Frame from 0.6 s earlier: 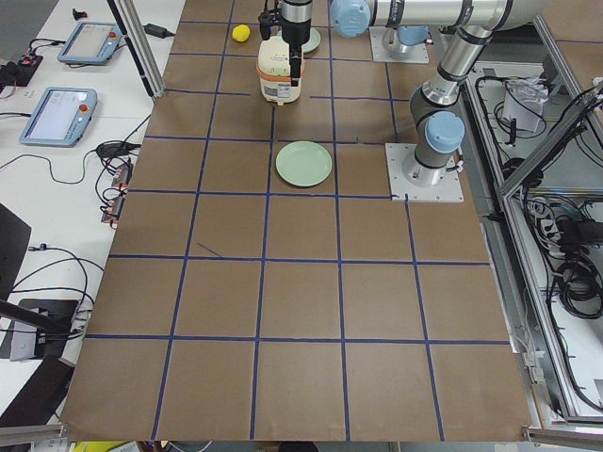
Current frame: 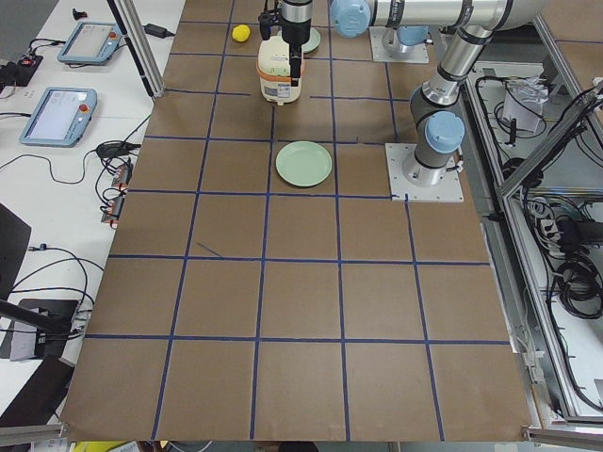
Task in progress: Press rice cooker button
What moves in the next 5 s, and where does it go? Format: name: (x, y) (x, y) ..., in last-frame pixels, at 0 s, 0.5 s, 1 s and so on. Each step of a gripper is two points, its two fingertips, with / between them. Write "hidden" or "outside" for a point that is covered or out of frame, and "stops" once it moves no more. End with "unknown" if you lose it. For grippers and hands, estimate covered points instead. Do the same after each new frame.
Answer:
robot's right gripper: outside outside outside outside (276, 5)/(275, 5) (275, 19)/(275, 19) (277, 27)/(276, 27) (279, 33)/(279, 33) (277, 35)/(277, 34) stops

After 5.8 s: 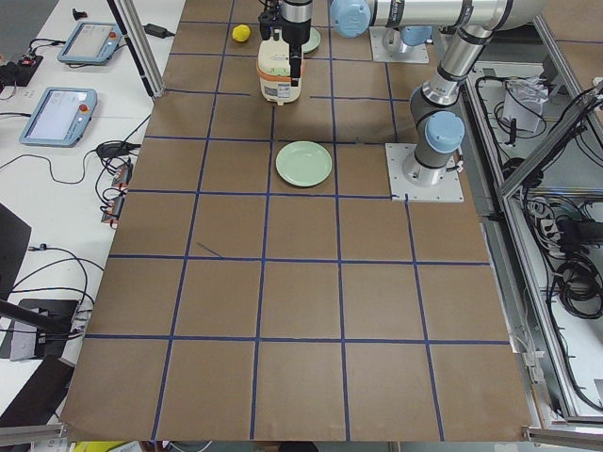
robot's right gripper: (274, 38)/(274, 38) (274, 39)/(273, 39) (273, 39)/(273, 39) (274, 29)/(272, 27) (278, 4)/outside outside outside outside stops

